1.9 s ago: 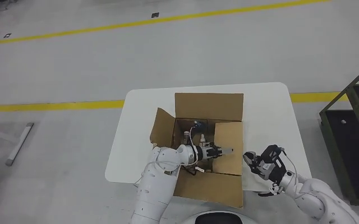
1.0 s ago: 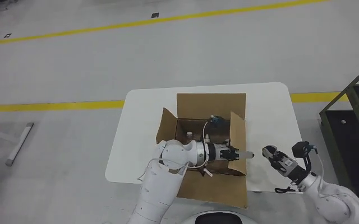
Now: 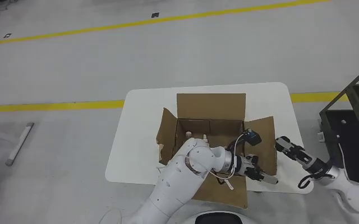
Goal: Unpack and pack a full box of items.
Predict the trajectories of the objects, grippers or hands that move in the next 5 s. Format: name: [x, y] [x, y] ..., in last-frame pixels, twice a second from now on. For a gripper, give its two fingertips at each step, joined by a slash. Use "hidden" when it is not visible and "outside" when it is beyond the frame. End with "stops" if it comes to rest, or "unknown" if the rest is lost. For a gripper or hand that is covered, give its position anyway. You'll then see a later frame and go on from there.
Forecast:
cardboard box: [210, 147] [212, 146] [216, 146] stops
clear bottle with blue label: [188, 150] [190, 150] [193, 150] [198, 151] [196, 151] [196, 151] hidden hidden hidden hidden hidden
small white spray bottle: [206, 148] [207, 148] [211, 148] stops
robot's left gripper: [255, 162]/[278, 184] [250, 154]/[272, 174] [219, 134]/[244, 150] [217, 134]/[243, 150] [193, 138]/[222, 148] [188, 142]/[216, 151] [183, 145]/[212, 152] [181, 145]/[208, 152] [183, 147]/[202, 152] [185, 148]/[201, 152] [194, 145]/[206, 148]
robot's right gripper: [277, 140]/[275, 141] [272, 143]/[272, 143] [283, 139]/[282, 139] stops

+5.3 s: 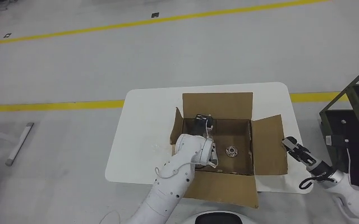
cardboard box: [218, 146] [218, 146] [215, 145] [216, 137] [218, 132] stops
clear bottle with blue label: [205, 148] [207, 142] [206, 138] [204, 134] [198, 129] [174, 125] [143, 126] [143, 133] [151, 146] [158, 158] [159, 158]
small white spray bottle: [213, 148] [213, 148] [212, 147] [213, 141] [215, 136] stops
round metal flange: [232, 152] [232, 152] [231, 150] [233, 144] [234, 139] stops
robot's left gripper: [198, 143]/[211, 147] [198, 139]/[212, 144] [195, 135]/[210, 139] [194, 131]/[209, 135] [193, 129]/[208, 133] [167, 121]/[183, 122] [134, 132]/[148, 129] [134, 132]/[149, 129] [141, 145]/[154, 147] [150, 155]/[161, 160] [151, 155]/[162, 160]
robot's right gripper: [282, 140]/[281, 140] [277, 150]/[276, 150] [268, 143]/[267, 144] [269, 133]/[269, 133] [271, 126]/[271, 126] [290, 128]/[296, 126] [294, 129]/[303, 124] [293, 129]/[293, 129] [293, 133]/[293, 133] [295, 135]/[296, 135] [294, 137]/[295, 137]

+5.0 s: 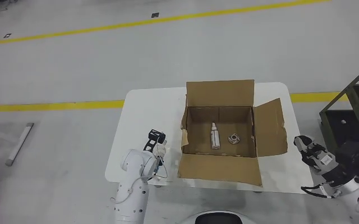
robot's left gripper: [151, 155]/[162, 160] [152, 162]/[163, 166] [152, 161]/[163, 163] [146, 160]/[165, 164] [140, 155]/[167, 161] stops
robot's right gripper: [294, 137]/[295, 137] [295, 137]/[295, 137] [293, 137]/[293, 137] [291, 138]/[291, 138] [288, 135]/[288, 135] [262, 128]/[262, 127] [260, 124]/[260, 124] [242, 122]/[242, 122] [242, 116]/[243, 115] [233, 119]/[233, 119] [230, 126]/[230, 126]

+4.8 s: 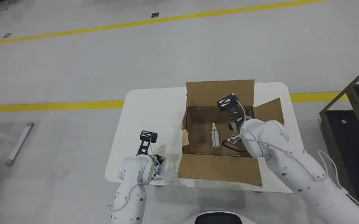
small white spray bottle: [215, 136] [215, 136] hidden hidden hidden hidden hidden hidden [217, 109] [219, 102] [253, 99]
robot's right gripper: [233, 119]/[233, 119] [221, 129]/[222, 128] [212, 133]/[224, 128] [208, 136]/[221, 133] [205, 137]/[224, 133] [208, 139]/[222, 136] [210, 137]/[217, 135] [206, 119]/[213, 117] [215, 113]/[223, 111] [216, 106]/[225, 105] [248, 102]/[257, 101]

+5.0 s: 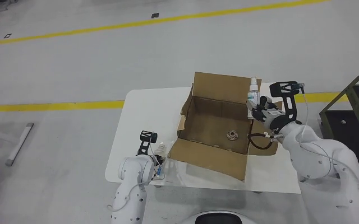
small white spray bottle: [253, 99] [254, 98] [264, 104] [284, 107] [303, 120] [303, 130] [298, 138] [293, 147] [286, 154] [279, 160] [276, 162]
robot's left gripper: [138, 153]/[166, 159] [137, 153]/[166, 159] [142, 131]/[172, 139] [161, 117]/[191, 132] [166, 119]/[194, 135] [172, 121]/[185, 128] [176, 132]/[176, 132] [177, 140]/[177, 140] [163, 139]/[185, 142] [159, 139]/[187, 143] [159, 139]/[187, 143]
robot's right gripper: [248, 102]/[257, 101] [248, 101]/[256, 101] [258, 107]/[266, 107] [274, 110]/[283, 110] [299, 122]/[308, 124] [299, 133]/[307, 135] [295, 137]/[303, 138] [288, 149]/[296, 149] [286, 162]/[294, 161] [277, 164]/[285, 163] [272, 166]/[285, 164]

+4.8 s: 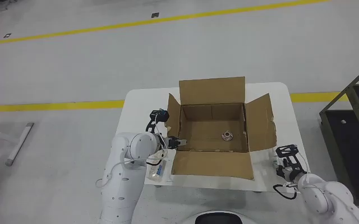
robot's left gripper: [159, 139]/[187, 143] [159, 139]/[187, 143] [159, 139]/[187, 143] [144, 135]/[173, 136] [138, 135]/[167, 135] stops
robot's right gripper: [275, 165]/[283, 164] [268, 163]/[295, 159] [284, 124]/[315, 119] [256, 117]/[256, 117] [238, 121]/[239, 121] [238, 121]/[239, 121] [239, 121]/[239, 121] [236, 120]/[236, 120] [233, 123]/[234, 122] [221, 130]/[225, 127] [221, 134]/[231, 127]

